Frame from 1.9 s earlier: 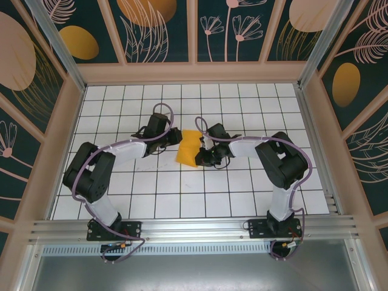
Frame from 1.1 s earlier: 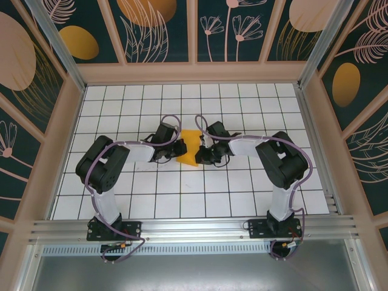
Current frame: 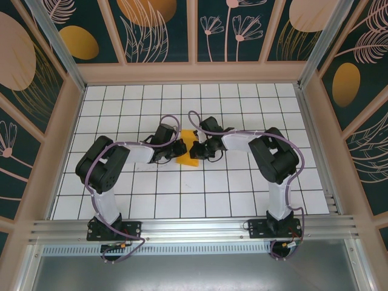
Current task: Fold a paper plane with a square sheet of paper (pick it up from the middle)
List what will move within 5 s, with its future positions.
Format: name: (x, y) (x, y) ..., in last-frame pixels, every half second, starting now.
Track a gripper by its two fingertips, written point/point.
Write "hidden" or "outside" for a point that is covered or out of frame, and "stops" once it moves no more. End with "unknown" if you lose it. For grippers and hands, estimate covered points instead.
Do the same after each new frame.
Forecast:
robot's right gripper: (191, 157)/(192, 157) (194, 162)/(195, 162) (194, 161)/(195, 161) (191, 158)/(191, 158) (196, 163)/(197, 163) (202, 147)/(202, 147) (195, 156)/(195, 156) (195, 159)/(195, 159) stops

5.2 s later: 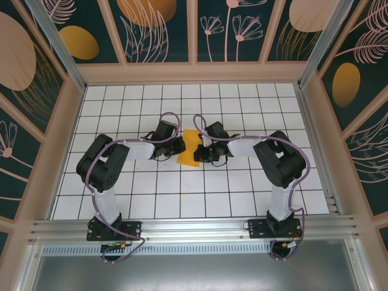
orange folded paper sheet: (190, 148) (191, 148) (191, 148) (191, 148) (191, 147) (191, 146) (189, 142) (185, 132) (175, 127) (181, 135) (183, 141)
robot's left gripper: (183, 147)/(183, 147) (176, 141)/(177, 140) (172, 142)/(178, 139) (178, 148)/(184, 144) (183, 153)/(188, 149) (187, 149)/(192, 146) (191, 147)/(191, 147) (186, 130)/(186, 130) (172, 127)/(172, 127) (181, 139)/(181, 139) (186, 139)/(202, 141)
robot's right gripper: (195, 160)/(196, 160) (195, 159)/(196, 159) (200, 141)/(207, 142) (199, 149)/(200, 150) (202, 149)/(203, 149) (203, 150)/(203, 150) (203, 140)/(211, 144) (223, 128)/(237, 135) (242, 128)/(256, 138) stops

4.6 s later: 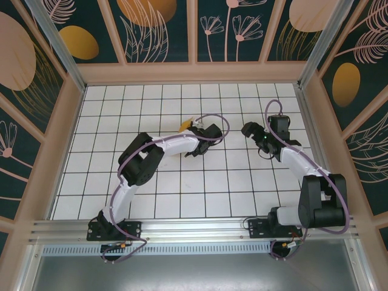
orange folded paper sheet: (182, 136) (183, 142) (184, 144) (184, 144) (193, 144) (199, 144) stops
robot's left gripper: (181, 140)/(185, 141) (189, 136)/(205, 137) (157, 139)/(170, 134) (147, 148)/(154, 144) (155, 146)/(160, 143) (180, 155)/(181, 155) (188, 151)/(188, 151) (189, 154)/(189, 154) (189, 155)/(189, 155) (185, 160)/(185, 159) (185, 152)/(186, 151)
robot's right gripper: (245, 130)/(258, 140) (242, 128)/(255, 139) (196, 127)/(203, 129) (171, 144)/(175, 145) (186, 148)/(189, 148) (190, 146)/(190, 147) stops

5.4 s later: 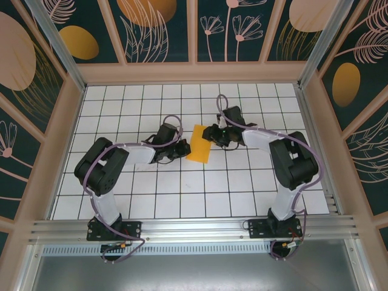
orange folded paper sheet: (199, 144) (197, 146) (195, 150) (193, 153) stops
robot's right gripper: (203, 137)/(208, 140) (209, 147)/(216, 151) (204, 155)/(211, 158) (203, 161)/(211, 165) (200, 163)/(207, 166) (198, 166)/(205, 169) (198, 166)/(205, 168) (193, 160)/(199, 162) (205, 152)/(209, 154) (201, 154)/(206, 156) (197, 159)/(201, 160)

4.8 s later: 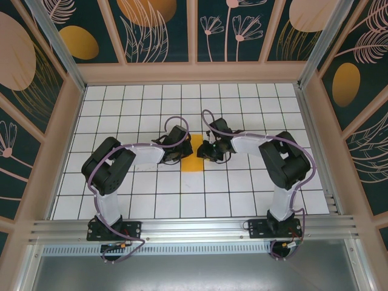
robot's left gripper: (188, 150)/(188, 150) (188, 150)/(188, 150) (186, 150)/(187, 150) (184, 147)/(184, 147) (184, 147)/(185, 147) (184, 147)/(185, 147) (184, 146)/(185, 146) (184, 141)/(184, 141) stops
robot's right gripper: (199, 156)/(203, 158) (198, 162)/(201, 164) (203, 163)/(203, 163) (203, 161)/(203, 161) (196, 157)/(196, 157) (192, 153)/(192, 153) stops

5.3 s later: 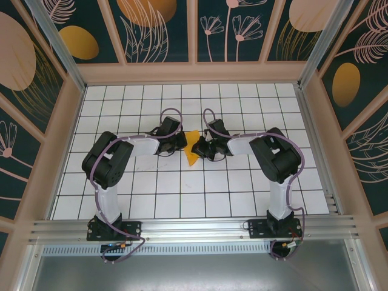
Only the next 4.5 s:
robot's left gripper: (184, 143)/(184, 143) (177, 143)/(178, 143) (181, 148)/(182, 148) (187, 149)/(188, 149) stops
robot's right gripper: (192, 152)/(192, 152) (189, 149)/(193, 153) (188, 149)/(193, 153) (193, 152)/(193, 153) (193, 152)/(193, 153) (192, 160)/(192, 160) (191, 164)/(192, 164) stops

